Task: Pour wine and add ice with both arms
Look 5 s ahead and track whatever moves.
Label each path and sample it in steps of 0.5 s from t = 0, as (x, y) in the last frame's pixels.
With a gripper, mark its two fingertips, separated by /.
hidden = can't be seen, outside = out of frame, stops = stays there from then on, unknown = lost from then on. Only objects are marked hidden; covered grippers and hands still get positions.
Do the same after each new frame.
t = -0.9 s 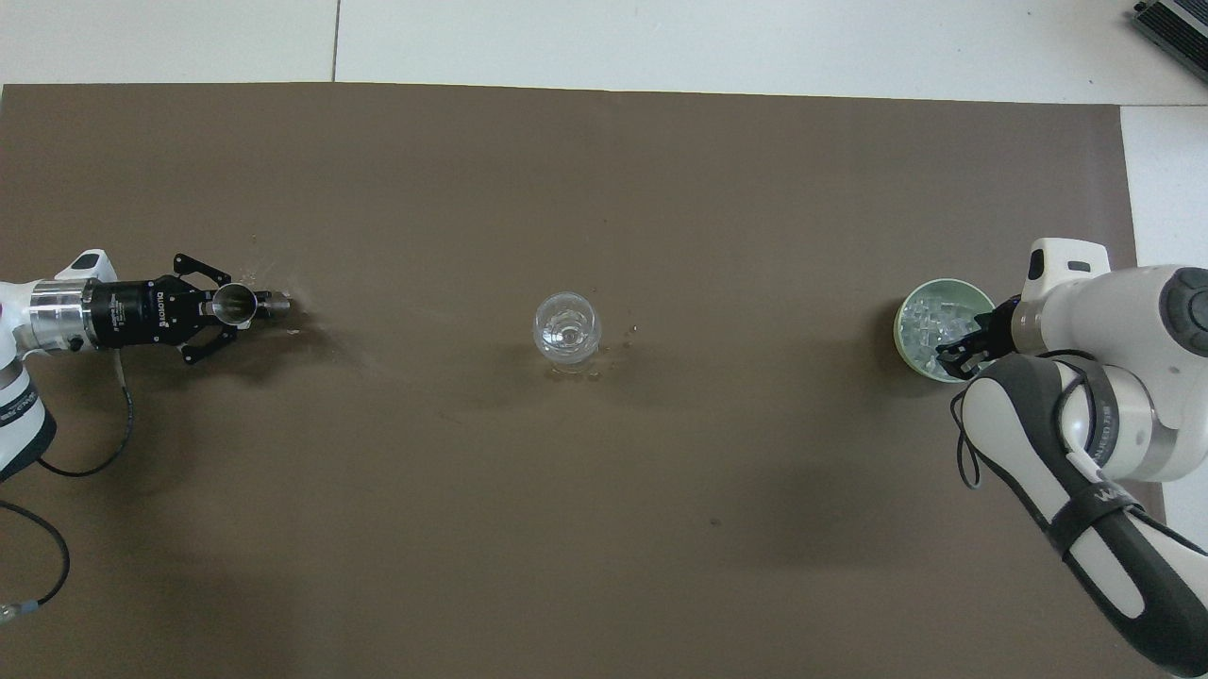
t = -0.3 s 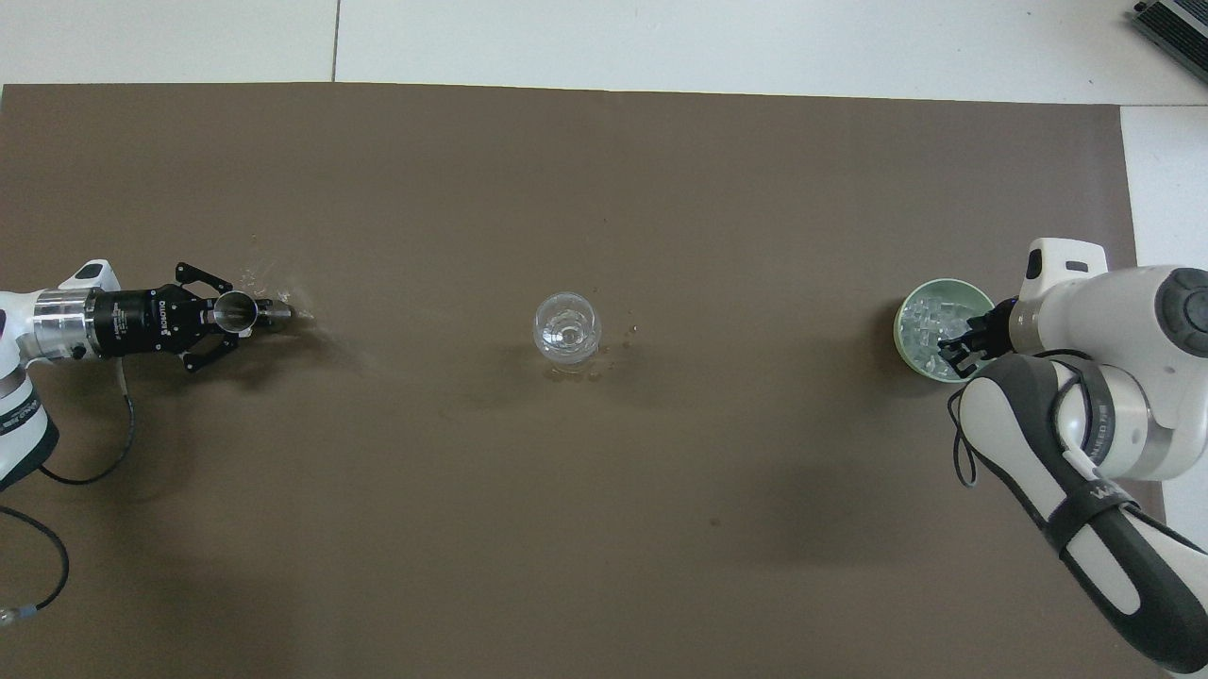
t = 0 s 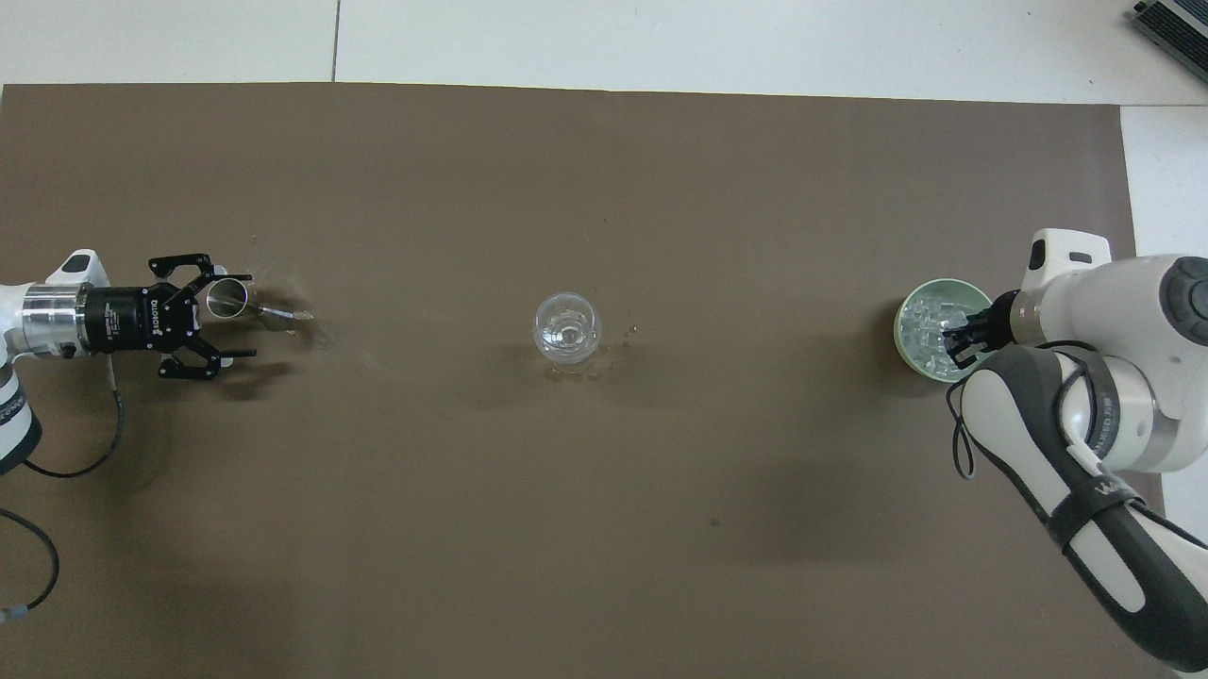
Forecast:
clear ice cube: (948, 347) (963, 328) hidden hidden hidden hidden hidden hidden hidden hidden (566, 332)
robot's left gripper: (251, 280)/(255, 347) (253, 286)/(243, 344) (233, 299)/(203, 337) (194, 289)/(140, 303) (184, 265)/(114, 261) (181, 252)/(100, 239) (183, 250)/(97, 234) (170, 284)/(82, 269) (176, 303)/(88, 288) (174, 303)/(86, 288) (163, 302)/(74, 288)
robot's right gripper: (966, 323)/(951, 334) (982, 309)/(962, 318) (927, 303)/(902, 305) (779, 310)/(754, 307) (661, 325)/(638, 318) (618, 320)/(596, 311) (580, 304)/(559, 294) (569, 316)/(547, 307) (574, 322)/(552, 313) (588, 327)/(538, 307) (627, 305)/(546, 278)

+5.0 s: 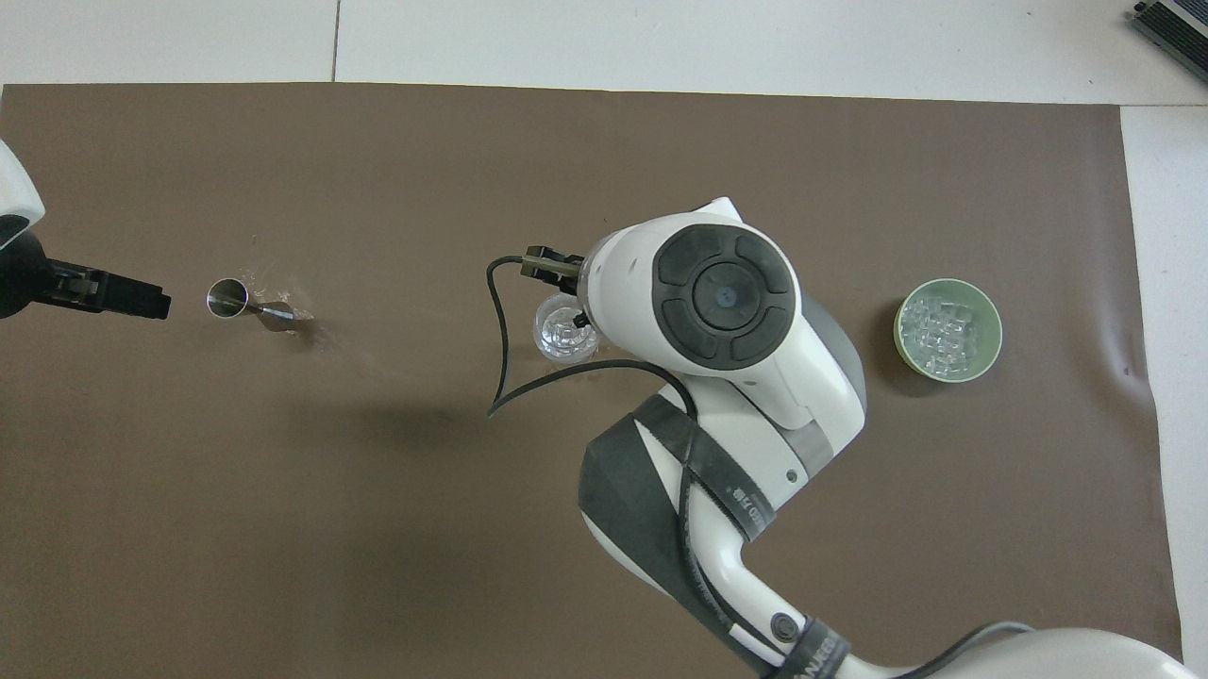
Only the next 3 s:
robot's left gripper: (163, 302)/(74, 288) (170, 302)/(81, 287) (158, 302)/(68, 289) (156, 308)/(65, 292) (144, 300)/(51, 285) stops
robot's right gripper: (632, 300)/(551, 274) (797, 236)/(708, 214) (961, 230)/(865, 209) (1110, 265)/(1009, 249) (1161, 293)/(1058, 278) (1173, 306)/(1069, 289) (1169, 319)/(1064, 304)

